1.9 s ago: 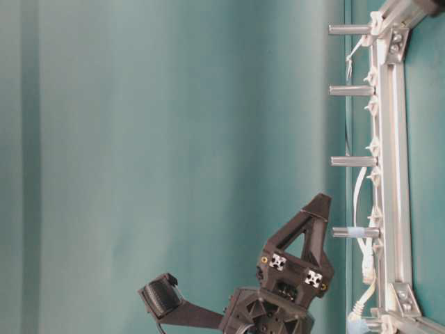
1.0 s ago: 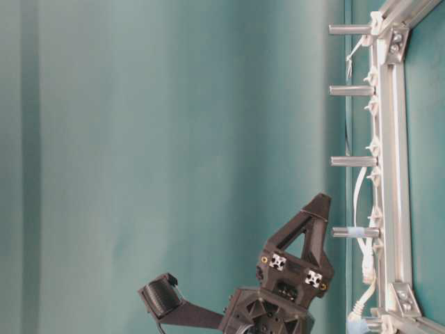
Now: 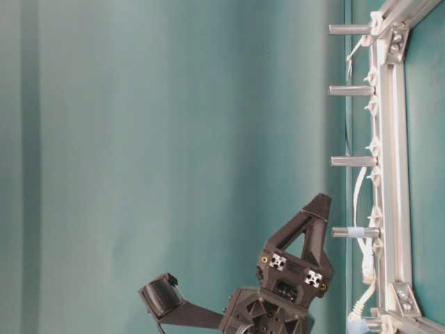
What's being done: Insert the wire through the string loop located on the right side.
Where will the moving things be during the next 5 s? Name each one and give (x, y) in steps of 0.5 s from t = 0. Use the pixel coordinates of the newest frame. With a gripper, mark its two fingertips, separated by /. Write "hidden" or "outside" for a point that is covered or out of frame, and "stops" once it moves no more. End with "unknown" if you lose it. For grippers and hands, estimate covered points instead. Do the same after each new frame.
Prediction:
left gripper: (326, 195)/(324, 195) (326, 195)/(324, 195) (326, 195)/(324, 195) (326, 195)/(324, 195) (325, 194)/(323, 194) (324, 194)/(322, 194) (324, 194)/(322, 194) (323, 193)/(321, 193) (324, 193)/(322, 193) (326, 194)/(324, 194) (336, 188)/(333, 189)

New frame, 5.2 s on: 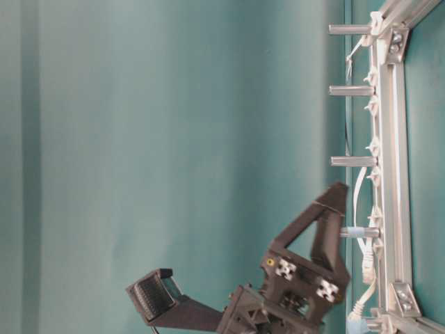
left gripper: (343, 184)/(340, 184) (425, 201)/(404, 202) (444, 178)/(439, 171) (444, 116)/(444, 109) (444, 33)/(444, 31) (444, 0)/(444, 0) (444, 0)/(444, 0) (444, 0)/(444, 0) (444, 0)/(444, 0) (444, 0)/(444, 0) (444, 8)/(444, 7)

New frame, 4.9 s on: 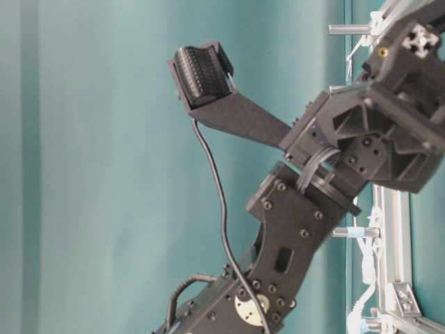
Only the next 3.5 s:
left gripper: (444, 0)/(444, 0) (444, 43)/(444, 39) (444, 70)/(444, 63) outside outside outside outside outside

